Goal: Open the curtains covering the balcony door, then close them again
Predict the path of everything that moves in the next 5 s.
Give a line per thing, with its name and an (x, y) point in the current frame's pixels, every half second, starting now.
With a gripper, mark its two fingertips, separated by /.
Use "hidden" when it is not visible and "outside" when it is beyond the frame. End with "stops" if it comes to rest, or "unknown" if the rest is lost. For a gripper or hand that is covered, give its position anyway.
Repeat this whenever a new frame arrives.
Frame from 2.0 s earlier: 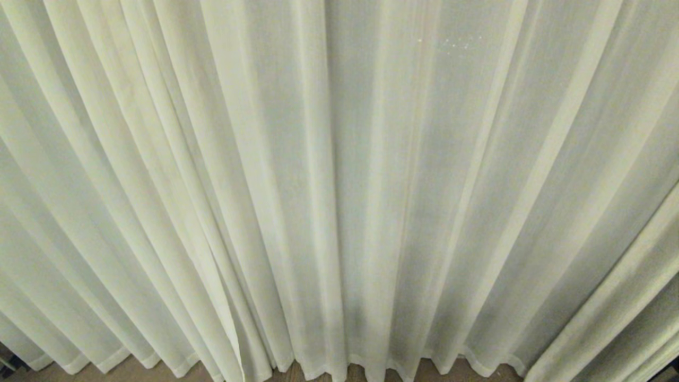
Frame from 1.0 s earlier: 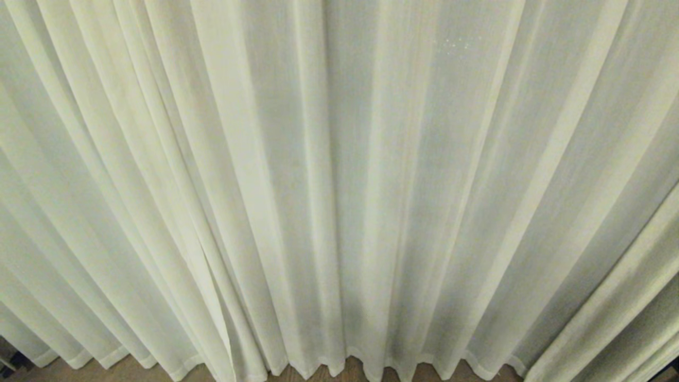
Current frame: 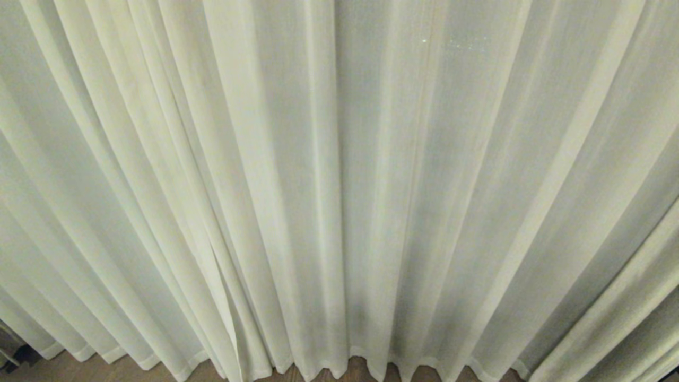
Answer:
beige curtain panel: (631, 317) (624, 301) (616, 275) (607, 238) (597, 220) stops

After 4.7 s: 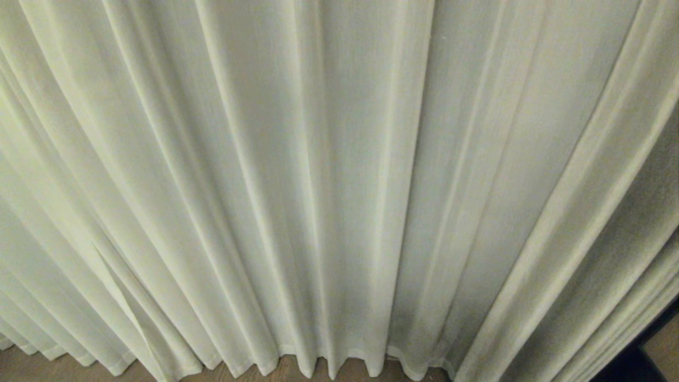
beige curtain panel: (595, 219) (595, 219) (595, 219) (595, 219) (595, 219) (595, 219) (595, 219) (594, 214) (587, 210) (582, 202) (561, 192)
robot's right gripper: outside outside outside (678, 118)/outside (643, 92)/outside (638, 72)/outside (635, 70)/(664, 72) (637, 77)/(638, 77) (625, 79)/(627, 79) (620, 82)/(622, 82) (527, 79)/(529, 80)

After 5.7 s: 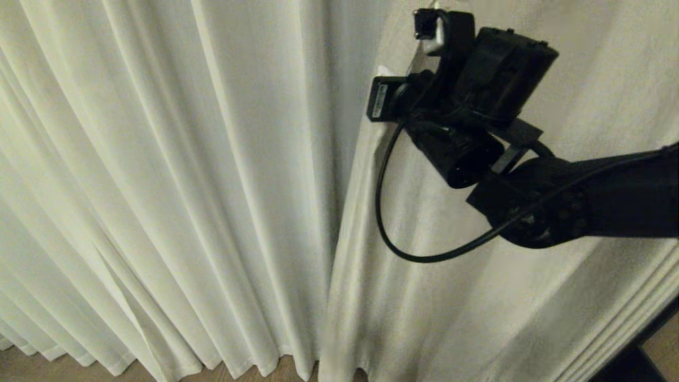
beige curtain panel: (504, 183) (502, 182) (501, 181) (508, 185) (532, 189) (555, 186) (557, 178) (515, 174) (452, 175) (435, 173) (420, 172)
beige curtain panel: hidden hidden hidden (5, 349) (8, 349) (12, 348) (15, 348) (18, 348) (22, 345) (26, 340) (31, 334)
robot's right gripper: (378, 75)/(381, 75) (337, 100)/(339, 100) (334, 109)/(336, 108) (362, 84)/(364, 84) (456, 68)/(458, 68) (574, 99)/(577, 99) (595, 95)/(620, 98) (586, 120)/(644, 123) (631, 195)/outside outside outside

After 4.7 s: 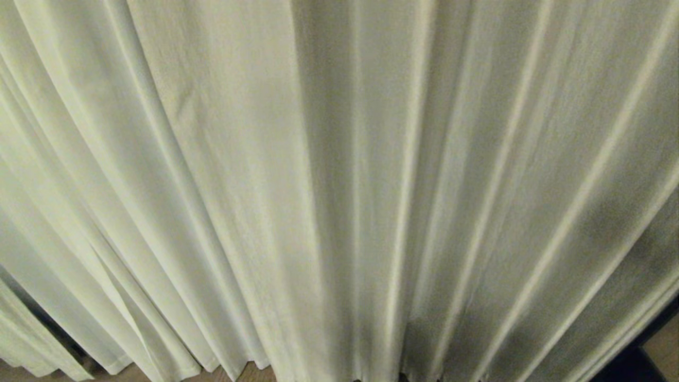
beige curtain panel: (428, 172) (413, 172) (396, 172) (374, 172) (362, 174) (355, 177) (371, 177) (398, 179) (422, 180) (444, 181) (464, 184)
beige curtain panel: (28, 337) (33, 332) (36, 326) (40, 321) (47, 310) (56, 295) (66, 276) (80, 252) (95, 230) (110, 214) (126, 204)

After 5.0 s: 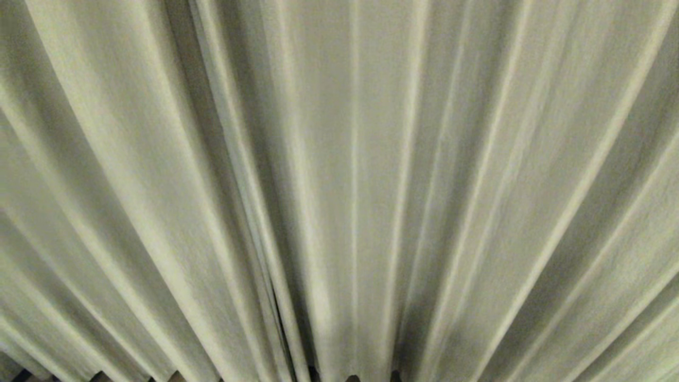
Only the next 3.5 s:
beige curtain panel: (464, 184) (485, 186) (505, 189) stops
beige curtain panel: (126, 204) (144, 198) (161, 193) stops

